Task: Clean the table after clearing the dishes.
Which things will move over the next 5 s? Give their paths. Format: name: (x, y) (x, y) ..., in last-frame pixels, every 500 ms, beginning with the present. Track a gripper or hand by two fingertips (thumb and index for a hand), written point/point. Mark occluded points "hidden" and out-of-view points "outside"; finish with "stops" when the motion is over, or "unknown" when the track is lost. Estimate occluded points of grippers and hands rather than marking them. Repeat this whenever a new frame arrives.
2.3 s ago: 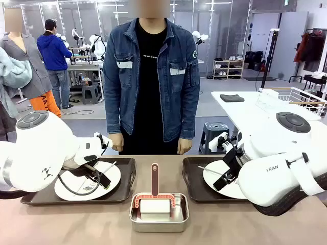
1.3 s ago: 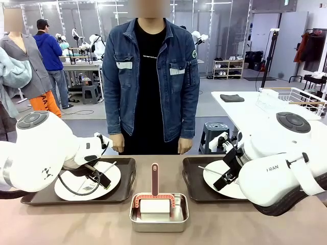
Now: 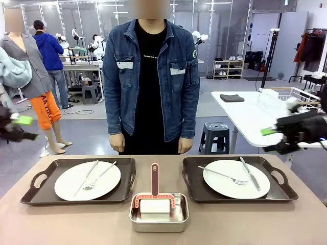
dark brown tray: (83, 181) (83, 181) (83, 181) (83, 181) (83, 181) (83, 179) (99, 162) (160, 134) (209, 114) (228, 111) (238, 111)
white plate: (87, 181) (87, 181) (87, 181) (87, 181) (87, 181) (88, 179) (104, 160) (162, 132) (209, 113) (227, 110) (238, 109)
silver knife: (86, 178) (86, 178) (86, 178) (86, 178) (86, 178) (87, 176) (101, 158) (160, 129) (207, 109) (224, 107) (234, 107)
silver fork: (99, 177) (99, 177) (99, 177) (99, 177) (99, 177) (99, 175) (114, 157) (165, 130) (207, 111) (226, 109) (237, 109)
hand on the left: (123, 149)/(122, 152) (124, 149)/(122, 152) (126, 149)/(124, 152) (115, 151)/(112, 155) (80, 158)/(75, 161) (54, 162)/(46, 164) (64, 151)/(56, 154) (129, 133)/(123, 137) (192, 121)/(187, 125) (227, 118)/(223, 122) (239, 117)/(236, 121)
hand on the right: (179, 150)/(181, 154) (180, 150)/(182, 153) (182, 150)/(184, 153) (175, 152)/(177, 155) (151, 157)/(155, 162) (132, 161)/(137, 166) (141, 146)/(146, 149) (171, 120)/(176, 121) (194, 103)/(199, 102) (200, 101)/(204, 101) outside
robot's left gripper: (29, 124)/(36, 137) outside outside outside outside outside outside outside outside (49, 121)/(44, 120) (88, 145)/(82, 139)
robot's right gripper: (265, 149)/(263, 133) (326, 169)/outside outside outside stops

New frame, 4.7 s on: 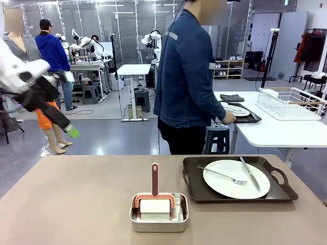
dark brown tray: (234, 112) (242, 111) (245, 110) stops
white plate: (232, 110) (241, 109) (244, 108) stops
silver knife: (229, 108) (237, 106) (241, 106) (242, 107) (242, 107) (242, 106) (245, 82) (244, 77) (245, 75) (242, 76) (259, 80)
silver fork: (231, 110) (241, 109) (244, 107) stops
dark gray cloth: (232, 98) (232, 98) (232, 98) (231, 98) (228, 99) (230, 90) (242, 81) (246, 81) (244, 79) (243, 78) (237, 85)
hand on the left: (235, 118)/(231, 122) (242, 116)/(239, 120) (242, 115)/(239, 120) (245, 106)/(242, 110) (244, 107)/(241, 110) (246, 104)/(242, 107) (246, 82)/(244, 87) (242, 80)/(240, 84) (245, 78)/(244, 82) (241, 85)/(240, 89) (260, 80)/(261, 85)
hand on the right: outside outside (223, 95)/(226, 96) outside outside outside (235, 77)/(240, 76) (234, 77)/(240, 76) (235, 76)/(241, 75) (235, 73)/(242, 72) outside
robot's left gripper: (74, 134)/(68, 129) (87, 144)/(82, 138) (96, 149)/(93, 140) (134, 155)/(136, 145) (149, 159)/(149, 150) (151, 168)/(152, 159) (152, 179)/(153, 171) (152, 183)/(154, 175) (155, 183)/(157, 177) (155, 184)/(156, 181) (155, 184)/(155, 182)

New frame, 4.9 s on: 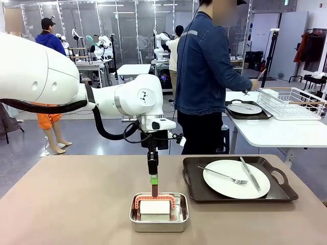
pink lint roller: (155, 199) (155, 193) (129, 148) (106, 160) (109, 161) (112, 164) (111, 176) (95, 177) (61, 178) (33, 179) (28, 174)
silver knife: (258, 79) (265, 86) (264, 93) (266, 94) stops
silver fork: (244, 107) (244, 107) (244, 107) (244, 107) (246, 92) (246, 80) (243, 82) (247, 78) (242, 79) (246, 80) (268, 84)
dark gray cloth: (240, 85) (226, 88) (225, 87) hidden hidden (241, 87) (244, 87) (240, 82) (242, 84) (240, 81) (238, 84)
hand on the left: (258, 81)/(259, 86) (271, 77)/(269, 82) (268, 89)/(265, 93) (244, 105)/(240, 108) (247, 90)/(244, 95) (248, 79)/(247, 84) (243, 82)/(240, 87) (249, 78)/(248, 82) (241, 79)/(239, 84) (247, 80)/(245, 85) (273, 78)/(271, 83)
robot's left gripper: (155, 184)/(156, 182) (155, 177)/(155, 175) (129, 134)/(127, 133) (101, 147)/(97, 148) (102, 145)/(99, 146) (106, 154)/(102, 156) (103, 167)/(100, 170) (84, 171)/(82, 174) (48, 172)/(46, 175) (17, 173)/(14, 176) (17, 160)/(13, 162)

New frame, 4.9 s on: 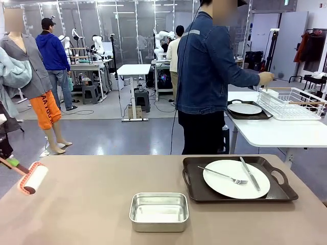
pink lint roller: (28, 175) (29, 168) (29, 169) (28, 170) (65, 166) (105, 166) (137, 165) (145, 165) (158, 187) (157, 190) (156, 193)
white plate: (245, 109) (245, 109) (245, 109) (245, 109) (240, 101) (245, 98) (249, 96) (250, 94) (293, 78) (301, 86) (306, 92)
silver fork: (268, 82) (270, 91) stops
dark gray cloth: (240, 83) (228, 89) hidden hidden (234, 85) (238, 87) (246, 89) (244, 91) (238, 93) (234, 100) (231, 105)
hand on the left: (273, 76)/(271, 81) (274, 89)/(271, 93) (259, 100)/(257, 105) (247, 109)/(245, 115) (246, 99)/(243, 105) (247, 96)/(244, 102) (247, 92)/(245, 98) (249, 91)/(247, 97) (281, 80)/(277, 86) (298, 82)/(299, 83) (310, 84)/(315, 82)
robot's left gripper: (16, 164)/(12, 166) (18, 157)/(14, 159) (17, 160)/(13, 162) (18, 159)/(14, 161) (63, 154)/(61, 152) (117, 147)/(117, 144) (138, 153)/(138, 149) (144, 153)/(145, 150) (157, 172)/(158, 169) (156, 176)/(156, 173) (155, 177)/(156, 175)

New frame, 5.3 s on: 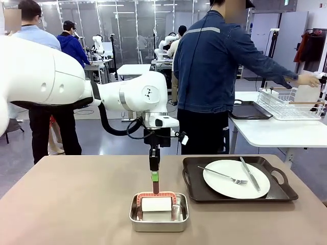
hand on the left: (314, 85)/(320, 82) (273, 102)/(273, 105) (234, 121)/(228, 126) (221, 127)/(214, 130) (219, 127)/(212, 130) (195, 130)/(189, 133) (157, 133)/(154, 136) (125, 135)/(123, 139) (129, 139)/(127, 142) (149, 148)/(149, 152) (172, 155)/(170, 161)
hand on the right: outside outside outside outside outside outside (196, 129)/(197, 133) (178, 134)/(181, 139) (179, 142)/(181, 146) (217, 143)/(223, 148) (263, 154)/(269, 158)
robot's left gripper: (156, 180)/(156, 178) (156, 183)/(158, 179) (155, 177)/(157, 170) (150, 172)/(154, 165) (151, 172)/(155, 164) (152, 172)/(155, 164) (122, 134)/(120, 135) (46, 138)/(42, 147) (14, 157)/(9, 169) stops

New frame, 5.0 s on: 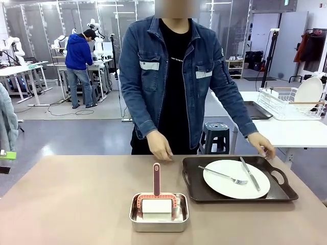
dark brown tray: (238, 180) (231, 177) (213, 164) (195, 149) (211, 126) (231, 108) (237, 108) (242, 108) (244, 109) stops
white plate: (237, 179) (231, 176) (213, 162) (197, 147) (212, 124) (231, 107) (238, 106) (242, 107) (244, 107) stops
silver knife: (250, 174) (243, 170) (222, 157) (202, 141) (215, 120) (231, 104) (237, 104) (240, 104) hidden hidden hidden
silver fork: (224, 176) (219, 173) (203, 161) (188, 147) (206, 126) (227, 108) (235, 108) (238, 108) hidden hidden hidden
hand on the left: (172, 155)/(170, 161) (178, 162)/(176, 168) (165, 155)/(164, 161) (153, 146)/(153, 152) (183, 128)/(181, 133) (217, 114)/(213, 118) (234, 112)/(230, 116) (241, 111)/(238, 116) outside outside outside
hand on the right: (263, 154)/(269, 158) (249, 156)/(256, 158) (224, 143)/(231, 145) (200, 130)/(206, 131) (203, 114)/(208, 114) (209, 102)/(214, 101) outside outside (219, 94)/(224, 95) (223, 94)/(229, 95) outside
robot's left gripper: (14, 158)/(8, 170) outside outside stops
robot's right gripper: outside outside outside outside outside outside (292, 130)/(285, 118) (225, 160)/(213, 162) (217, 166)/(205, 175) (218, 165)/(207, 173) (181, 154)/(175, 166)

